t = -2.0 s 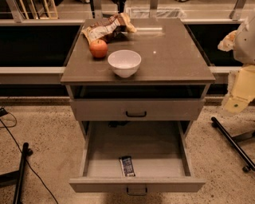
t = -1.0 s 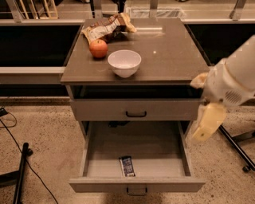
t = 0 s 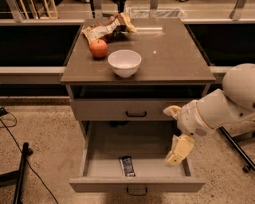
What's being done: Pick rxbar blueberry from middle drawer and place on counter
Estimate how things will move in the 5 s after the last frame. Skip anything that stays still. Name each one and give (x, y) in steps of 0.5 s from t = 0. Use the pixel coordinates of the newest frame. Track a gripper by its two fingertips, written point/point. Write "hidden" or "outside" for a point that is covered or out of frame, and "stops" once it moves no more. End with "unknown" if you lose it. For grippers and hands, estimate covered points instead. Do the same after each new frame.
robot gripper with yellow fingers: (164, 111)/(166, 164) (150, 122)/(151, 172) (136, 133)/(136, 179) (128, 140)/(128, 183) (132, 137)/(133, 180) (136, 134)/(139, 176) (134, 136)/(139, 176) (132, 141)/(136, 176) (131, 145)/(134, 177) stops

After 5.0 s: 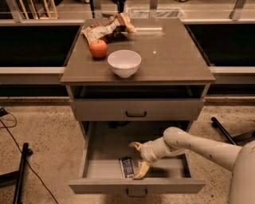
robot gripper with yellow fingers: (129, 145)/(133, 178) (130, 145)/(133, 178) (130, 144)/(133, 178) (134, 141)/(136, 177) (136, 138)/(136, 176) (134, 140)/(134, 177) (130, 143)/(132, 177) (127, 147)/(132, 178) (123, 150)/(131, 179) (119, 152)/(129, 180) (118, 156)/(125, 178)

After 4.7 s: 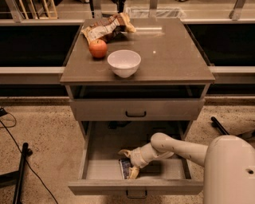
blue rxbar snack bar: (126, 169) (126, 168) (127, 167) (133, 160) (142, 147) (159, 129) (186, 108) (189, 101) (182, 98) (178, 79) (181, 69)
robot gripper with yellow fingers: (119, 152)/(129, 180) (118, 158)/(123, 177) (120, 159)/(123, 176) (125, 152)/(128, 170) (133, 138)/(137, 157) (149, 119)/(153, 138) (176, 99)/(181, 118) (179, 92)/(183, 112) (173, 88)/(176, 108) (171, 70)/(170, 88) (177, 59)/(172, 73)

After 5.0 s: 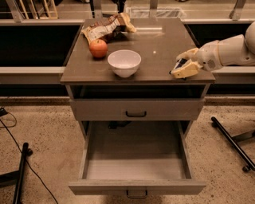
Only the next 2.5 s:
blue rxbar snack bar: (181, 69) (179, 68) (176, 67) (174, 68) stops
robot gripper with yellow fingers: (177, 59)/(172, 73) (176, 58)/(169, 72) (175, 57)/(166, 70) (177, 54)/(164, 71) (181, 45)/(161, 71) (193, 35)/(174, 66)

